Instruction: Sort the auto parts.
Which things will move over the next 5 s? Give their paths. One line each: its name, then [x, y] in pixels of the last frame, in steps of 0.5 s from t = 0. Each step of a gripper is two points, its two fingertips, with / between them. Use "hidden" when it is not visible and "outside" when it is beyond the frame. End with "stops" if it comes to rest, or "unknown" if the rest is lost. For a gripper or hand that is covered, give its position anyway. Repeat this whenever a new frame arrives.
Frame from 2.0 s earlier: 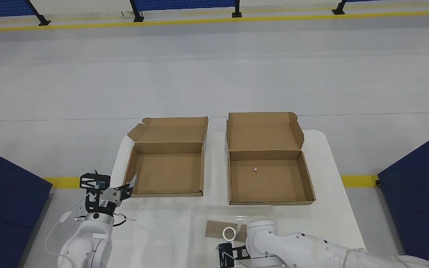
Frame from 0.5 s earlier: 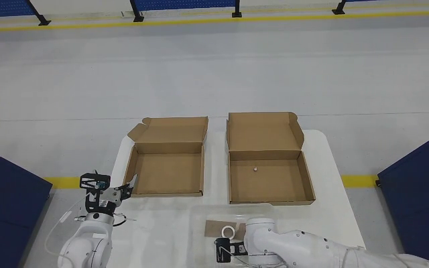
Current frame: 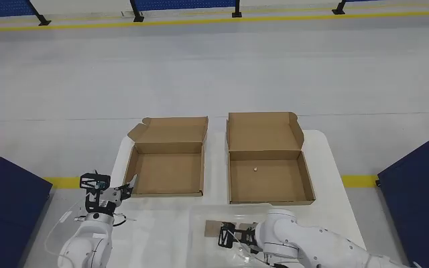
metal elbow fitting: hidden hidden [255, 232] [259, 232] [259, 230] [257, 229] [251, 222] [259, 218] [266, 214] [271, 211] [281, 208]
robot's right gripper: [248, 241]/[248, 236] [244, 239]/[245, 234] [251, 231]/[251, 227] [249, 236]/[250, 231] [254, 228]/[253, 224] [253, 225]/[252, 222] [251, 217]/[249, 214] [251, 216]/[248, 213] [261, 209]/[255, 207] [277, 200]/[268, 199] [293, 191]/[283, 193]

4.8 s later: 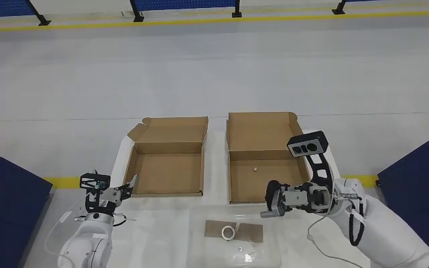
metal elbow fitting: [272, 212] [295, 203] [291, 200] [278, 200] [299, 199] [312, 194] [308, 194] [316, 192] [321, 189] [313, 187] [291, 187]
robot's right gripper: [280, 199]/[270, 199] [303, 186]/[292, 189] [303, 180]/[292, 185] [274, 185]/[265, 188] [306, 180]/[295, 186] [315, 175]/[305, 181] [312, 175]/[301, 181] [319, 174]/[308, 179] [327, 169]/[316, 175] [317, 168]/[306, 173] [293, 174]/[286, 176]

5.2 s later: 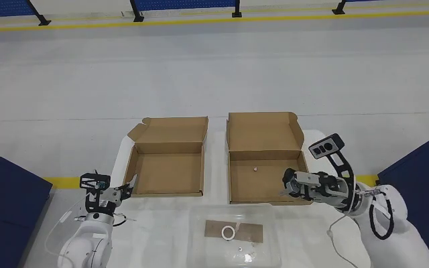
metal elbow fitting: [288, 190] [278, 186] [278, 183] [285, 179] [285, 179] [285, 179] hidden hidden hidden hidden hidden
robot's right gripper: [291, 177]/[285, 179] [275, 175]/[272, 176] [275, 175]/[276, 176] [280, 175]/[283, 175] [283, 177]/[288, 176] [282, 178]/[286, 177] [285, 171]/[290, 171] [284, 175]/[289, 174] [282, 178]/[287, 178] [281, 178]/[287, 177] [276, 177]/[292, 175]

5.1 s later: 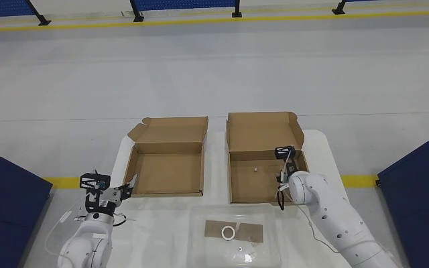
robot's right gripper: [274, 176]/[295, 173] [263, 175]/[297, 170] [256, 194]/[284, 174] [253, 208]/[271, 173] [243, 225]/[254, 184] [244, 256]/[243, 209] [246, 264]/[243, 216] [247, 266]/[245, 219] [247, 267]/[245, 221] [244, 258]/[243, 236] [242, 259]/[241, 240]

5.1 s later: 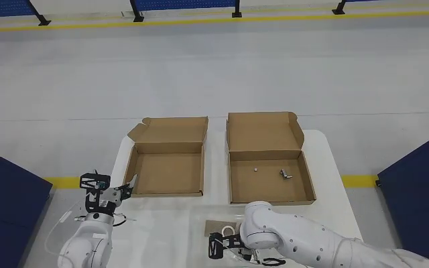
small round metal nut: [240, 249] hidden hidden hidden hidden hidden [243, 236] [243, 240] [244, 244] [248, 255] [251, 262]
robot's right gripper: [242, 259]/[240, 240] [242, 258]/[241, 242] [241, 248]/[241, 247] [244, 242]/[244, 241] [242, 237]/[242, 237] [247, 237]/[247, 236] [244, 237]/[244, 236] [247, 243]/[247, 242] [245, 242]/[245, 241] [253, 260]/[252, 259] [252, 260]/[251, 259]

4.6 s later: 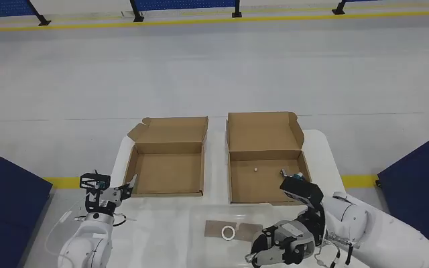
small round metal nut: [249, 258] [252, 263] [286, 263] [284, 233] [290, 194] [293, 193] [310, 205] [309, 209] [315, 206] [333, 210] [321, 215]
robot's right gripper: [253, 260]/[252, 259] [256, 264]/[255, 263] [292, 263]/[290, 263] [288, 248]/[286, 247] [291, 194]/[289, 194] [300, 197]/[298, 197] [316, 209]/[314, 210] [310, 209]/[308, 209] [325, 208]/[323, 209] [336, 212]/[333, 213] [326, 218]/[323, 219]

